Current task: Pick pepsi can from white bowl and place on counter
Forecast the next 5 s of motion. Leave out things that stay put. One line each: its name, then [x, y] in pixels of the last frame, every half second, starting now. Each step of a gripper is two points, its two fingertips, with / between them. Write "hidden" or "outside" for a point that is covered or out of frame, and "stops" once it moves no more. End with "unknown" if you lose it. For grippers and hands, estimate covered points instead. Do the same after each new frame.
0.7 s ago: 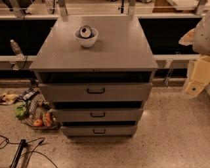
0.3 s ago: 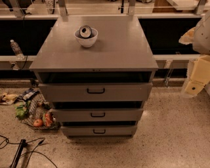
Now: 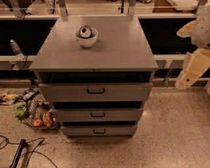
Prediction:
robot gripper: [178, 87]/[178, 34] [160, 58]/[167, 11] [148, 44]/[159, 2] [136, 40]/[150, 0] [123, 39]/[136, 0] [110, 31]/[122, 0] [94, 24]/[107, 0] [88, 30]/[100, 0] [85, 37]/[95, 2] [82, 39]/[90, 7] [79, 38]/[85, 13]

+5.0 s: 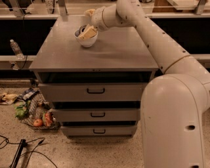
blue pepsi can: [85, 32] [86, 32] [87, 31] [91, 19] [97, 8] [112, 14] [119, 18] [119, 23] [113, 35] [109, 44] [107, 47]
robot gripper: [79, 38]/[85, 13] [80, 36]/[85, 18] [81, 35]/[85, 23] [85, 22]/[90, 9] [90, 12]/[95, 0] [106, 14]/[112, 3] [113, 15]/[119, 5] [113, 18]/[118, 9] [107, 30]/[110, 21] [104, 39]/[104, 31] [101, 42]/[102, 34]

